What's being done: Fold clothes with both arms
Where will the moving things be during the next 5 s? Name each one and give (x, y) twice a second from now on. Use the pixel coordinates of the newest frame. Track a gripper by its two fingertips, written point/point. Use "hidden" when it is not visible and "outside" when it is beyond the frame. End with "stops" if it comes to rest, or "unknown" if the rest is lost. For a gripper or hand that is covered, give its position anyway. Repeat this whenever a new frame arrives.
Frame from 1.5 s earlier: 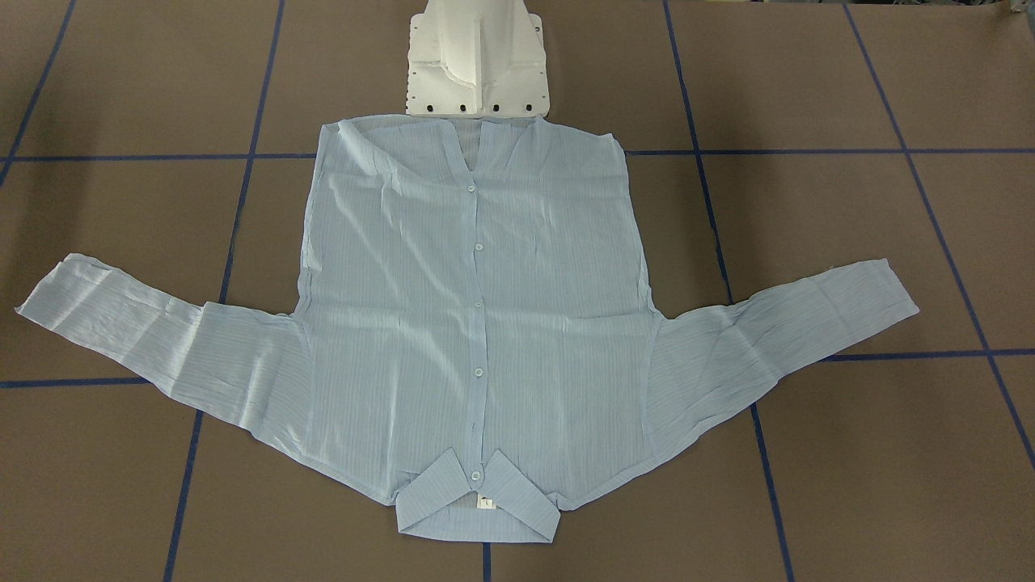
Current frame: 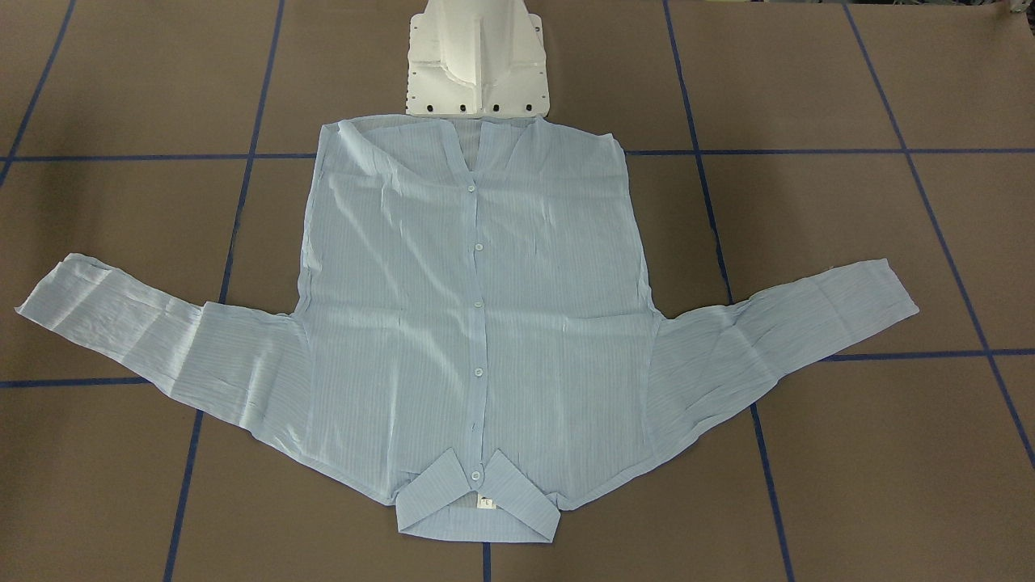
robot's right gripper: outside (4, 290)/outside (37, 309)/outside (49, 305)/(5, 307) (49, 302)/(11, 303) (30, 306)/(30, 306) (15, 310)/(15, 310) (12, 314)/(3, 314) (32, 320)/outside (47, 315)/(12, 316) (49, 311)/(16, 312)

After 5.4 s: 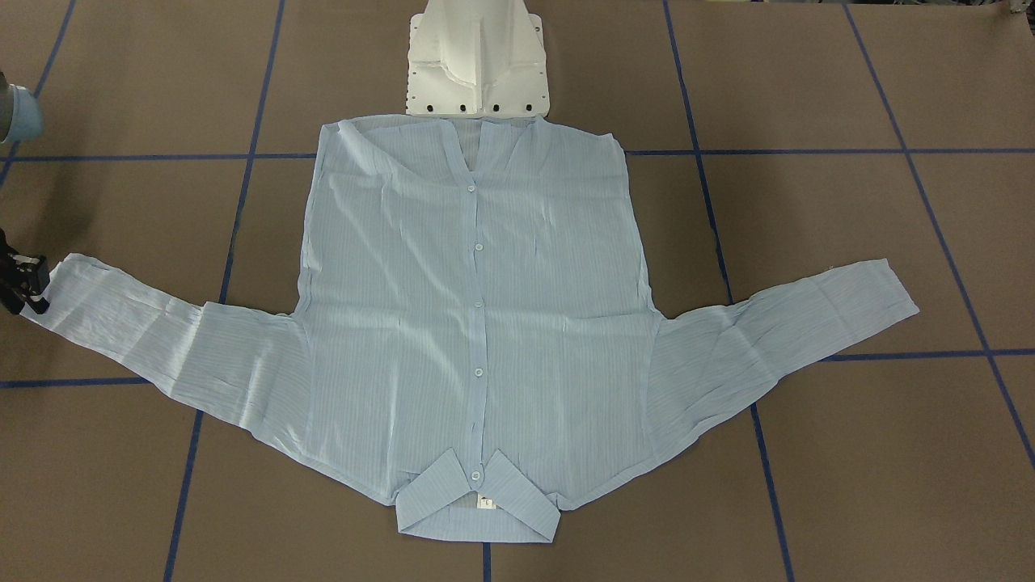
light blue button-up shirt: (472, 325) (479, 325) (485, 325) (492, 325) (501, 324) (510, 324) stops
robot's left gripper: outside outside outside outside outside outside outside outside outside/(1029, 265) (1012, 273)/(962, 259) (946, 276)/(902, 263)
robot's right gripper: (44, 311)/(22, 312) (37, 313)/(37, 313) (46, 312)/(45, 312) (196, 317)/(195, 317) (386, 324)/(385, 324) (514, 351)/(513, 351) (590, 330)/(554, 333) (577, 349)/(506, 347) (382, 351)/(303, 351) (176, 315)/(91, 324) (110, 307)/(22, 318)

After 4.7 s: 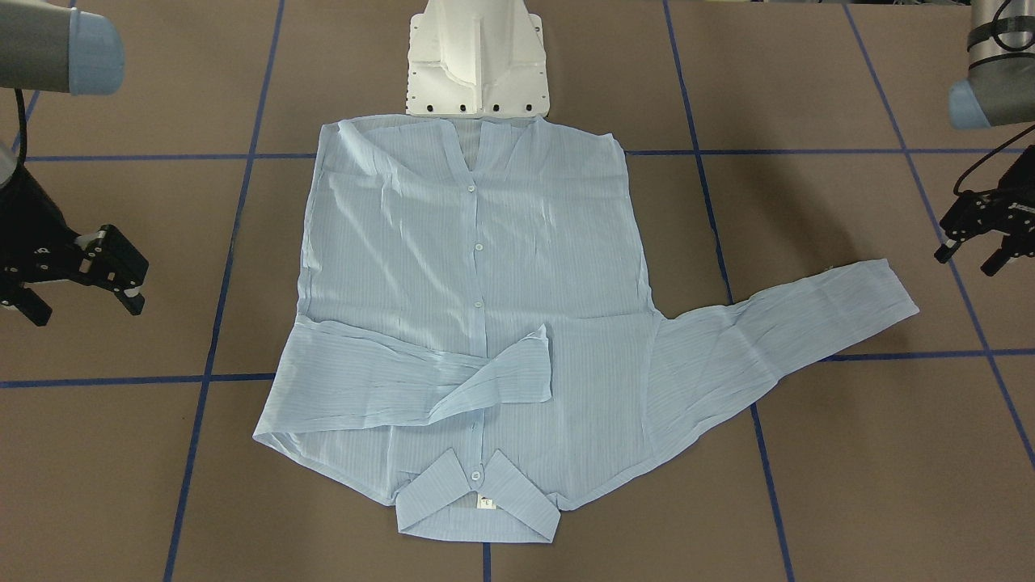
light blue button-up shirt: (513, 323) (513, 323) (513, 323) (513, 323) (513, 323) (512, 323) (505, 323) (493, 323) (481, 323) stops
robot's left gripper: (983, 273)/(939, 261) (926, 277)/(883, 264) (908, 278)/(867, 266) (902, 274)/(862, 263) (894, 273)/(863, 264) (877, 269)/(877, 269) (858, 271)/(858, 271) (768, 312)/(768, 311) (567, 312)/(567, 312) (440, 294)/(438, 293) (427, 280)/(388, 266)
robot's right gripper: (139, 310)/(52, 321) (105, 307)/(17, 317) (103, 307)/(14, 317) (102, 307)/(14, 317) (102, 307)/(14, 317) (102, 307)/(14, 317) (103, 302)/(15, 313) (104, 301)/(15, 311) (105, 301)/(16, 311) stops

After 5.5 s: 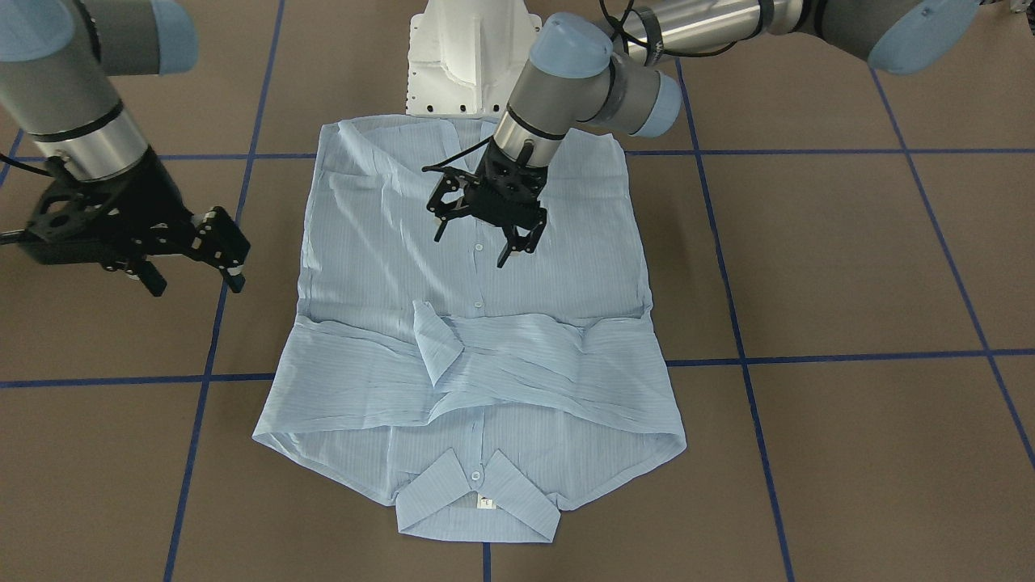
robot's left gripper: (496, 265)/(439, 241) (607, 286)/(550, 254) (688, 305)/(630, 268) (694, 306)/(636, 270) (694, 307)/(636, 271) (693, 307)/(635, 271) (690, 305)/(631, 270) (669, 285)/(611, 255) (636, 215)/(583, 192) (625, 164)/(578, 152) (625, 153)/(587, 148)
robot's right gripper: (237, 290)/(164, 293) (353, 329)/(283, 332) (453, 366)/(387, 367) (479, 355)/(420, 357) (463, 341)/(409, 345) (430, 345)/(378, 350) (290, 382)/(223, 396) (280, 301)/(204, 309) (325, 235)/(264, 233) (331, 200)/(277, 198) (333, 190)/(280, 189)

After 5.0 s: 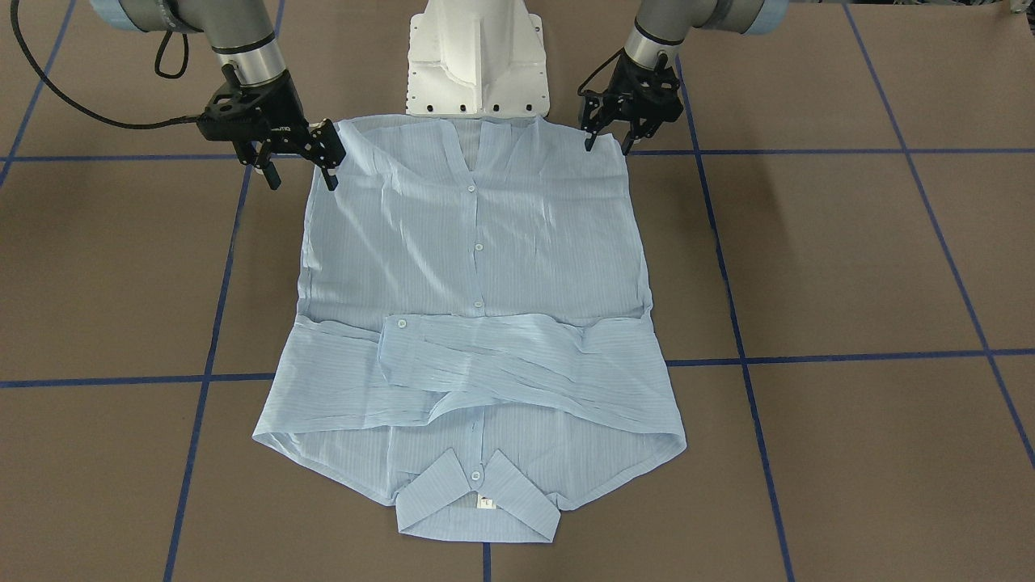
robot's left gripper: (625, 153)/(585, 148) (623, 152)/(598, 151) (624, 149)/(600, 148) (614, 147)/(606, 146) (606, 145)/(606, 145) (601, 141)/(600, 141) (592, 139)/(592, 139) stops
robot's right gripper: (333, 190)/(280, 189) (333, 189)/(280, 188) (333, 189)/(280, 188) (331, 190)/(278, 188) (335, 183)/(284, 180) (349, 164)/(307, 159) (339, 154)/(299, 148) (338, 139)/(301, 135) (334, 137)/(303, 133) (334, 137)/(307, 134) (327, 137)/(317, 136)

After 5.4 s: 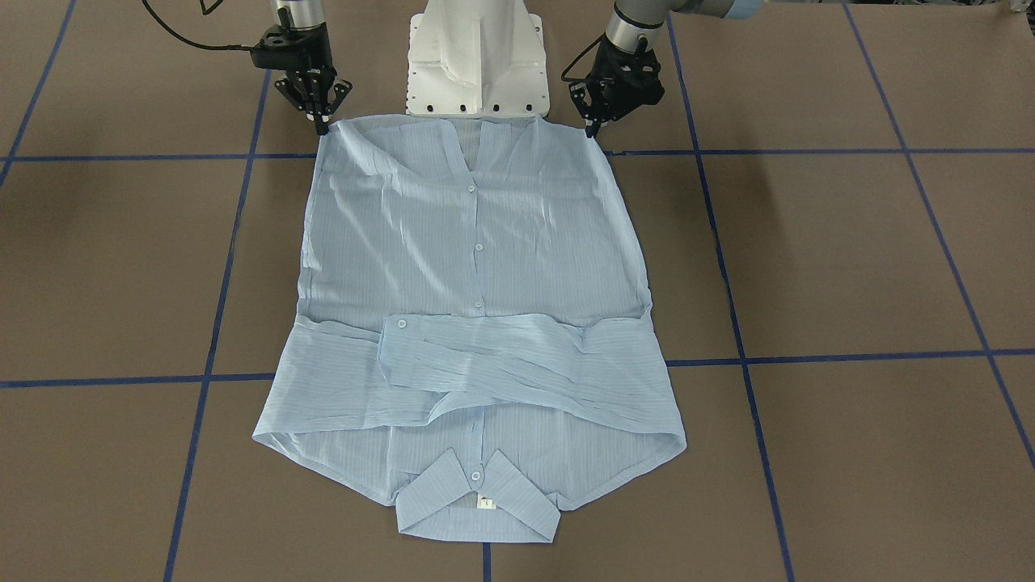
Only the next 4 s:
light blue button-up shirt: (472, 323) (469, 319) (467, 310) (464, 290) (461, 270) (463, 287) (465, 310) (466, 325) (466, 325)
robot's left gripper: (590, 137)/(589, 137) (583, 124)/(583, 124) (573, 73)/(573, 73) outside (595, 92)/(595, 92) (626, 196)/(625, 196) (629, 301)/(628, 301) (643, 340)/(643, 340) (655, 330)/(627, 330)
robot's right gripper: (323, 135)/(323, 135) (324, 127)/(324, 127) (304, 66)/(304, 66) (293, 25)/(293, 25) (276, 80)/(276, 80) (277, 227)/(277, 227) (274, 334)/(274, 334) (265, 359)/(264, 359) (283, 360)/(269, 356)

